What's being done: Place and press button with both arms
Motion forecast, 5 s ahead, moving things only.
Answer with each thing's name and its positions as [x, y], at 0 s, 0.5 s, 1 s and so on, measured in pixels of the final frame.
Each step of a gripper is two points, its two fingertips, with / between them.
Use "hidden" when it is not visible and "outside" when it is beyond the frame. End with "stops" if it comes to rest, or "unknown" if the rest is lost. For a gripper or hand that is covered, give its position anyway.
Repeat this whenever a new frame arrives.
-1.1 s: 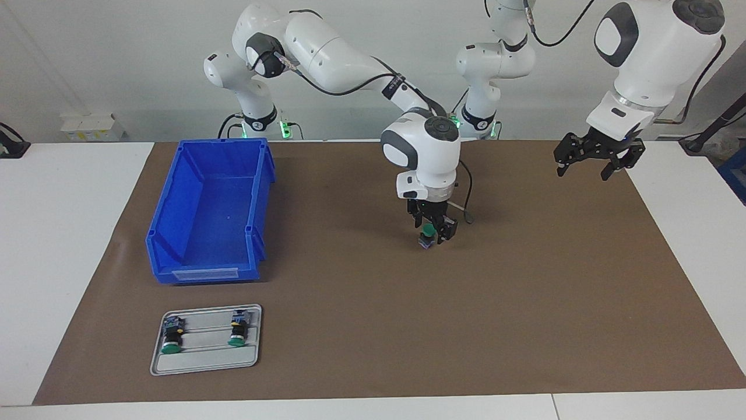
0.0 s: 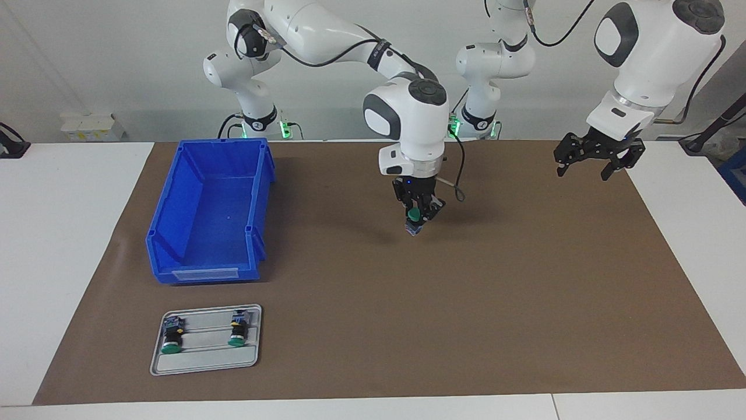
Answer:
green push button: [414, 222] [344, 207] [255, 201] [216, 212] [206, 235] [213, 253] stops
robot's right gripper: [410, 216]/[422, 224] [341, 200]/[355, 207] [250, 190]/[266, 194] [195, 217]/[212, 217] [203, 247]/[219, 245] [204, 253]/[219, 251] [193, 254]/[224, 250] [179, 230]/[215, 230] [177, 191]/[215, 195] [184, 175]/[223, 180] [180, 170]/[220, 175]

